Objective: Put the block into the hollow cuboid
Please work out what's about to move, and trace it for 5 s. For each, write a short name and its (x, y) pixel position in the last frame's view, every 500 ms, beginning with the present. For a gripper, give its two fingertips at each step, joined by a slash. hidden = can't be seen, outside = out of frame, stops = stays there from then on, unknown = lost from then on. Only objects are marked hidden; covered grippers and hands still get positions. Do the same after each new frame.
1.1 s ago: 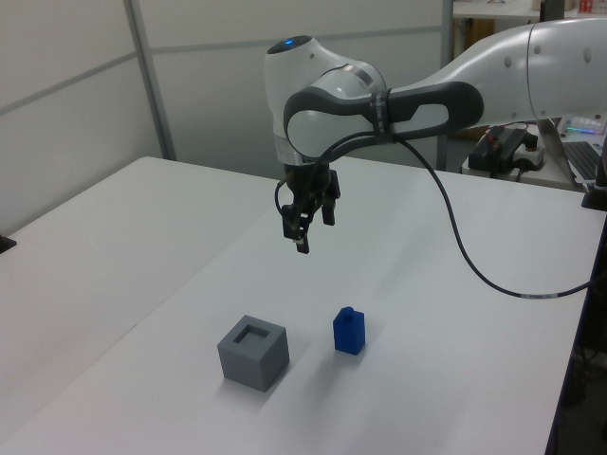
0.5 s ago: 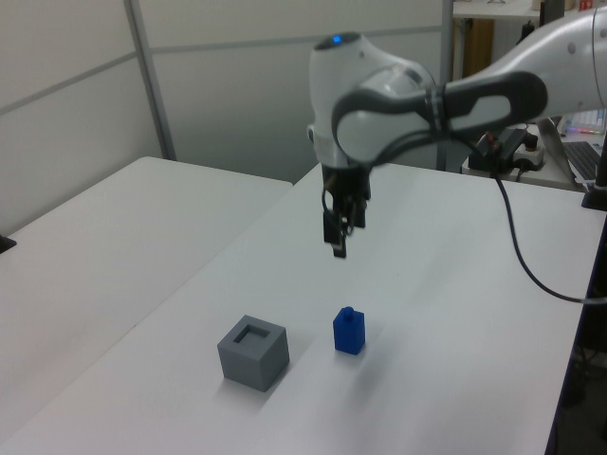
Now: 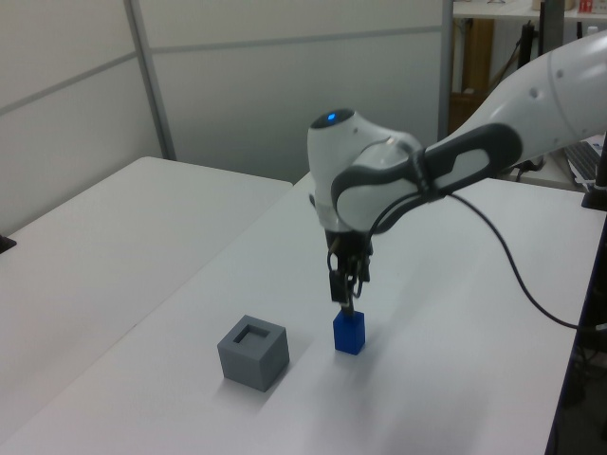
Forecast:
blue block with knob: (349, 331) (349, 331) (340, 316) (298, 277) (262, 283) (248, 305) (252, 323) stops
gripper: (364, 282)/(349, 312) (360, 309)/(348, 334) (347, 299)/(338, 315) (308, 259)/(294, 270) (269, 263)/(252, 273) (258, 290)/(241, 302) (264, 305)/(248, 317) (268, 305)/(249, 320) (283, 271)/(256, 297) (321, 228)/(296, 252) (324, 226)/(299, 249)

